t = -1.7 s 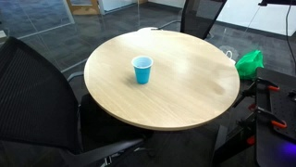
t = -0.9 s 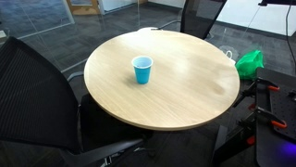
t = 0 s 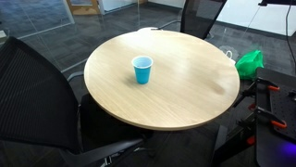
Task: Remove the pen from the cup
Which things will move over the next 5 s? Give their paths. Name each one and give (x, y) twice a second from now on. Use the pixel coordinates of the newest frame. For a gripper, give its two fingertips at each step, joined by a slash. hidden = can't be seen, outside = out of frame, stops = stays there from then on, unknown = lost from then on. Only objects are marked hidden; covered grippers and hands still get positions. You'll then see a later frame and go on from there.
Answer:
gripper: outside outside outside (211, 1)/(225, 1) (209, 2)/(223, 2) (197, 1)/(216, 3) (178, 11)/(196, 17) (162, 19)/(178, 27) (161, 22)/(177, 30) (157, 24)/(173, 33) (148, 36)/(164, 45)

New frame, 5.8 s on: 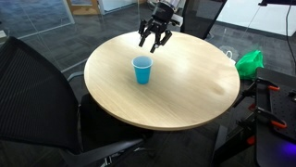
gripper: (141, 46)/(152, 52) (141, 53)/(149, 58) (141, 56)/(148, 60) (141, 61)/(147, 64) (140, 63)/(145, 66) (138, 65)/(143, 68) (137, 67)/(141, 69) (137, 67)/(141, 69) (139, 68)/(140, 68) (139, 69)/(141, 69) (137, 69)/(143, 71)

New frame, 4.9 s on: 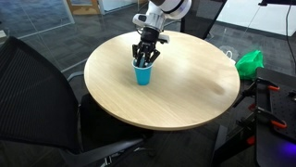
orange and black pen: hidden hidden hidden (138, 60) (143, 43) (161, 27) (168, 33) (176, 39) (178, 52) (179, 61) (178, 62)
gripper: (137, 68)/(143, 71) (139, 70)/(141, 70) (136, 67)/(138, 67) (133, 54)/(135, 54) (139, 32)/(142, 33) (159, 11)/(162, 12) (169, 15)/(171, 16) (172, 33)/(173, 34) (174, 51)/(175, 52) (172, 59)/(174, 60) (169, 53)/(174, 58)

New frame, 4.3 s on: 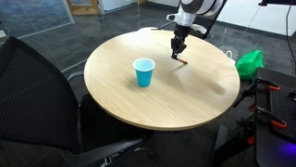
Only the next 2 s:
gripper: (173, 57)/(174, 58) (170, 57)/(174, 61) (169, 42)/(176, 48) (174, 32)/(182, 40) (175, 32)/(183, 40)

